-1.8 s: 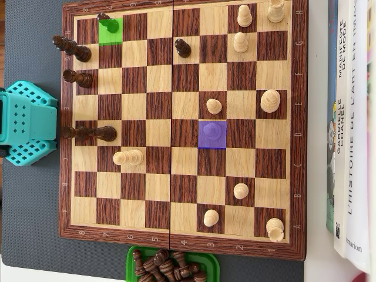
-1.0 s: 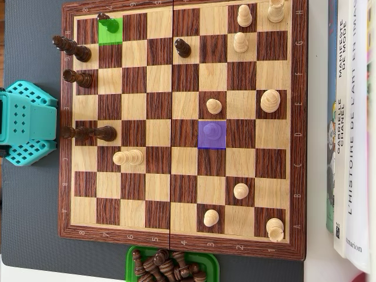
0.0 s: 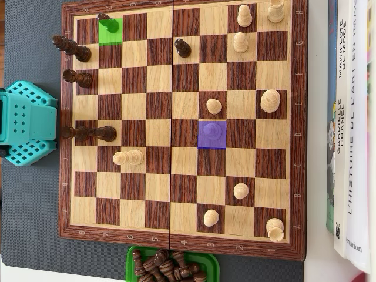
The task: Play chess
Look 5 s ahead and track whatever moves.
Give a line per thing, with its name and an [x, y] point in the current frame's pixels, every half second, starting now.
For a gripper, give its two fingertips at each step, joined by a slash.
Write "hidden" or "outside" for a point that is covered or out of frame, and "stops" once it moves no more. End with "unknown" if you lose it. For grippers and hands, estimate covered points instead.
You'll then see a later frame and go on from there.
gripper: outside outside outside outside outside outside [61, 80]/[62, 113] [53, 62]/[54, 90] [65, 27]/[69, 51] [67, 12]/[73, 32] [86, 1]/[92, 20]

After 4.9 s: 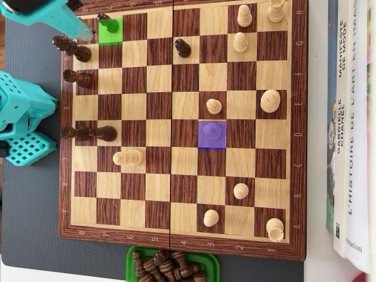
black pawn: [109, 24] [109, 24] [109, 25] [110, 26] [111, 27] [111, 28] [110, 25] hidden hidden hidden [113, 240]
gripper: [81, 4]/[87, 23] [91, 4]/[98, 25] [100, 5]/[107, 25] [110, 17]/[116, 37] [107, 24]/[113, 44] [106, 24]/[109, 32] [106, 23]/[107, 26] [97, 14]/[98, 18] [107, 86]/[106, 91] [101, 181]/[100, 185] [113, 242]/[111, 246]

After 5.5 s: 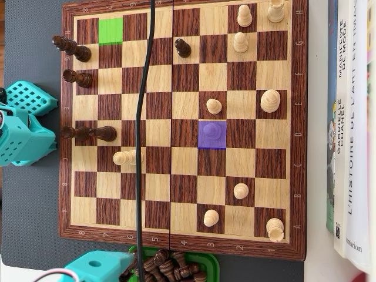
black pawn: [136, 263] [140, 258] stops
gripper: [133, 264]/[131, 268] [134, 262]/[131, 274] [142, 226]/[139, 241] [146, 119]/[146, 134] [180, 109]/[180, 123] [195, 120]/[194, 134] [199, 108]/[198, 128] [210, 115]/[208, 135] [209, 121]/[207, 140] [212, 124]/[210, 142] [212, 124]/[210, 142]

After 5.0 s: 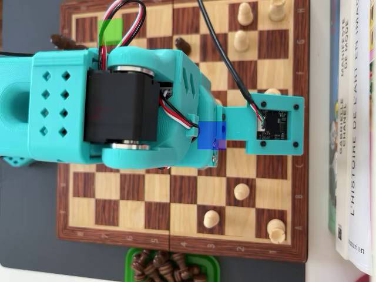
white bishop: hidden hidden hidden hidden [147, 105] [124, 77] [106, 46] [97, 28] [94, 17] [96, 19] [97, 21]
gripper: [212, 124]/[210, 142] [212, 124]/[211, 129] [212, 124]/[211, 129] [188, 121]/[188, 126] [142, 99]/[142, 104] [115, 71]/[116, 76] [100, 41]/[101, 45] [83, 19]/[86, 23] [84, 4]/[86, 7] [87, 12]/[89, 16] [87, 12]/[89, 16]

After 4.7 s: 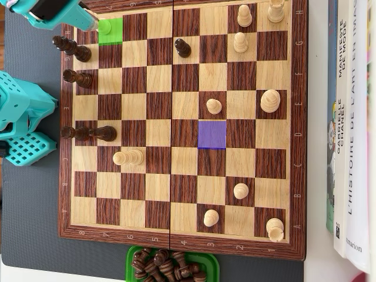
gripper: [87, 12]/[89, 16] [87, 12]/[90, 16] [91, 14]/[93, 17] [91, 14]/[94, 19] [92, 15]/[100, 28] [94, 17]/[102, 31] [88, 7]/[96, 22] outside/[89, 5] [72, 15]/[78, 42] [65, 114]/[62, 147] [67, 105]/[66, 146]

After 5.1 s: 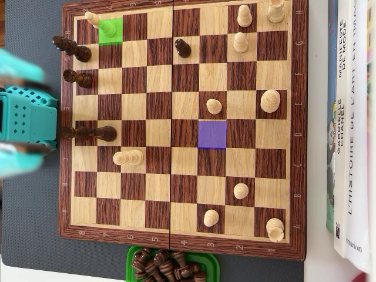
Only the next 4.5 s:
gripper: [39, 91]/[40, 136] outside outside outside outside outside stops

